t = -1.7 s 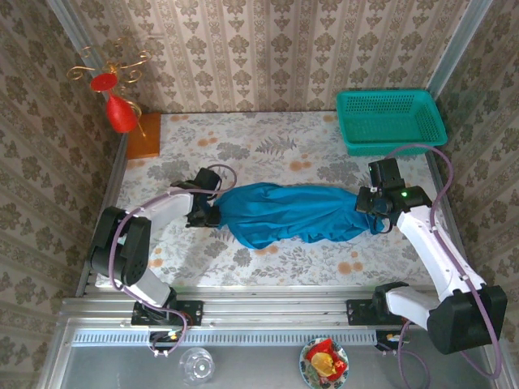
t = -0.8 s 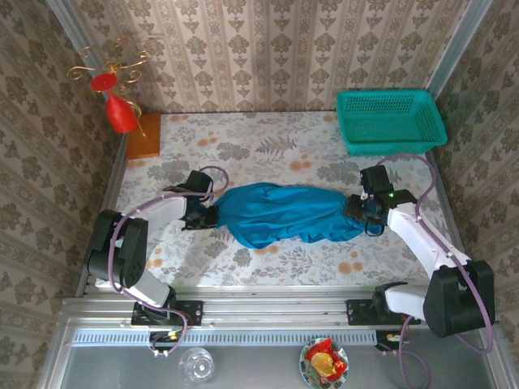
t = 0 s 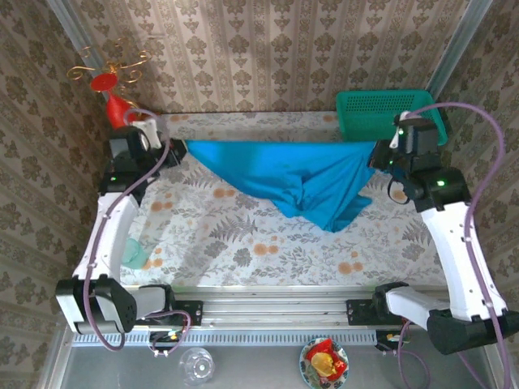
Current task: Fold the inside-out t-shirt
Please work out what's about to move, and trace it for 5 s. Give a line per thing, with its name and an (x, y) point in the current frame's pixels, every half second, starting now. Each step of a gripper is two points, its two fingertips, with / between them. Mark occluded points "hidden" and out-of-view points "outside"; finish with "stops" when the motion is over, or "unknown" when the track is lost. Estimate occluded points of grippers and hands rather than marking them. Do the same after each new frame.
blue t-shirt: (296, 174) (258, 144) (296, 164) (273, 187) (273, 203) (288, 213) (289, 215) (289, 215) (289, 214) (286, 207) (304, 186)
robot's left gripper: (185, 145)/(185, 145) (130, 56)/(130, 56) (175, 118)/(175, 118) (165, 107)/(165, 107) (223, 146)/(223, 146) (229, 166)/(240, 162) (245, 197)/(259, 198) (237, 204)/(246, 203) (243, 201)/(250, 200) (241, 186)/(241, 186) (206, 77)/(206, 77)
robot's right gripper: (380, 148)/(381, 148) (393, 132)/(395, 132) (390, 142)/(391, 142) (363, 164)/(364, 164) (359, 196)/(360, 196) (361, 203)/(362, 204) (360, 203)/(361, 203) (361, 203)/(361, 203) (361, 203)/(361, 203) (361, 202)/(362, 202) (373, 166)/(374, 166)

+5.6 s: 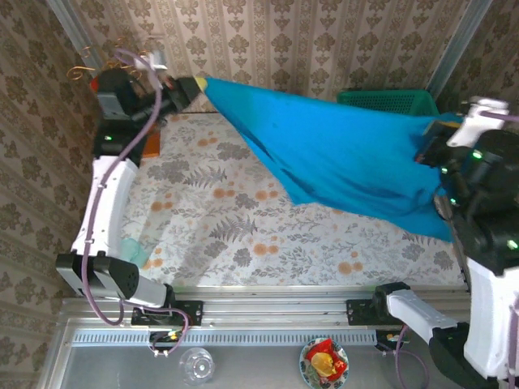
blue t-shirt: (345, 154) (318, 145) (292, 158) (286, 144) (268, 140) (258, 179) (257, 192) (256, 192) (258, 189) (256, 172) (247, 143)
robot's left gripper: (204, 82)/(204, 82) (193, 103)/(193, 103) (157, 88)/(157, 88) (174, 111)/(175, 110) (140, 78)/(140, 78) (156, 199)/(156, 198) (155, 196)/(155, 196) (157, 199)/(157, 198) (157, 200)/(158, 199) (148, 141)/(149, 141) (133, 122)/(133, 121)
robot's right gripper: (438, 120)/(439, 120) (445, 127)/(447, 128) (430, 132)/(432, 132) (371, 142)/(372, 142) (399, 114)/(400, 114) (336, 231)/(347, 235) (317, 237)/(329, 240) (283, 235)/(295, 239) (296, 238)/(297, 238) (335, 136)/(335, 136) (368, 135)/(368, 136)

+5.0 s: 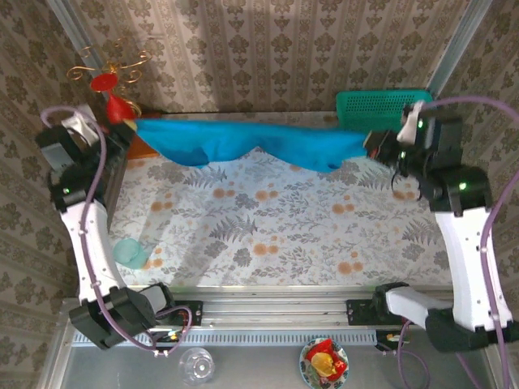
blue t-shirt: (247, 143) (270, 193) (269, 194) (269, 194) (270, 187) (270, 165) (267, 154) (296, 136) (288, 145) (272, 152) (289, 178)
robot's left gripper: (134, 124)/(135, 124) (178, 224)/(178, 223) (174, 224)/(174, 224) (174, 224)/(174, 224) (170, 213)/(170, 213) (158, 155)/(158, 155) (97, 70)/(97, 69) (117, 92)/(118, 91) (155, 128)/(155, 127) (121, 99)/(121, 99) (114, 113)/(114, 113)
robot's right gripper: (367, 139)/(368, 139) (349, 253)/(357, 260) (339, 251)/(349, 255) (335, 258)/(344, 262) (336, 235)/(337, 235) (408, 101)/(409, 101) (381, 107)/(382, 107) (454, 100)/(455, 101) (455, 81)/(456, 81) (411, 99)/(412, 100) (476, 125)/(477, 125)

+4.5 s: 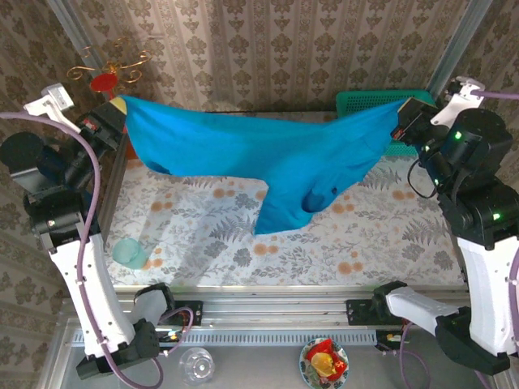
blue t-shirt: (272, 152) (289, 178) (277, 191) (264, 124) (264, 96) (262, 150) (261, 181) (262, 186) (263, 192) stops
robot's left gripper: (121, 100)/(122, 99) (114, 114)/(114, 113) (122, 107)/(122, 107) (129, 65)/(130, 64) (128, 71)/(128, 71) (159, 205)/(159, 205) (166, 237)/(166, 237) (160, 241)/(161, 239) (156, 234)/(161, 224) (172, 226)/(178, 218) (172, 225)/(178, 217)
robot's right gripper: (412, 99)/(412, 100) (477, 125)/(478, 125) (434, 84)/(435, 84) (375, 25)/(376, 25) (377, 41)/(378, 41) (342, 198)/(343, 198) (348, 238)/(349, 238) (355, 249)/(356, 250) (337, 234)/(348, 240) (296, 248)/(313, 249) (285, 263)/(304, 264)

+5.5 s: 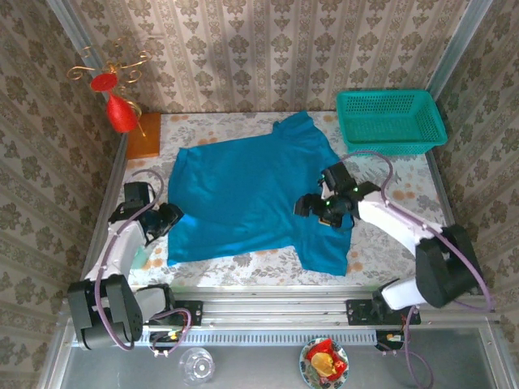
blue t-shirt: (264, 195) (268, 199) (276, 205) stops
robot's left gripper: (173, 222)/(180, 215) (167, 187)/(175, 181) (184, 155)/(193, 153) (205, 146)/(212, 149) (202, 148)/(209, 152) (206, 149)/(212, 153) (204, 151)/(208, 155) (204, 156)/(205, 157) (201, 156)/(201, 156) (197, 150)/(197, 150) (190, 145)/(191, 144)
robot's right gripper: (298, 213)/(319, 220) (313, 210)/(330, 221) (330, 226)/(348, 238) (329, 213)/(348, 225) (326, 206)/(344, 218) (325, 206)/(344, 218) (325, 206)/(344, 218) (322, 204)/(341, 216) (302, 182)/(318, 193) (280, 142)/(292, 152) (285, 146)/(297, 156)

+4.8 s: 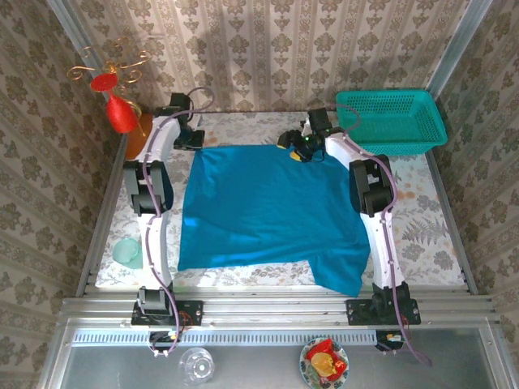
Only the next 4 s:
blue t-shirt: (280, 208) (278, 206) (276, 205) (275, 204) (275, 204) (274, 204) (269, 205) stops
robot's left gripper: (196, 148)/(197, 148) (186, 141)/(186, 140) (182, 143)/(182, 143) (177, 135)/(179, 132) (182, 142)/(188, 138) (197, 203)/(205, 199) (181, 216)/(190, 211) (172, 216)/(181, 213) (175, 218)/(178, 216)
robot's right gripper: (280, 145)/(291, 154) (286, 147)/(298, 156) (286, 147)/(299, 156) (287, 148)/(299, 157) (290, 148)/(304, 157) (304, 170)/(321, 178) (324, 205)/(343, 213) (325, 207)/(344, 214) (329, 215)/(348, 224)

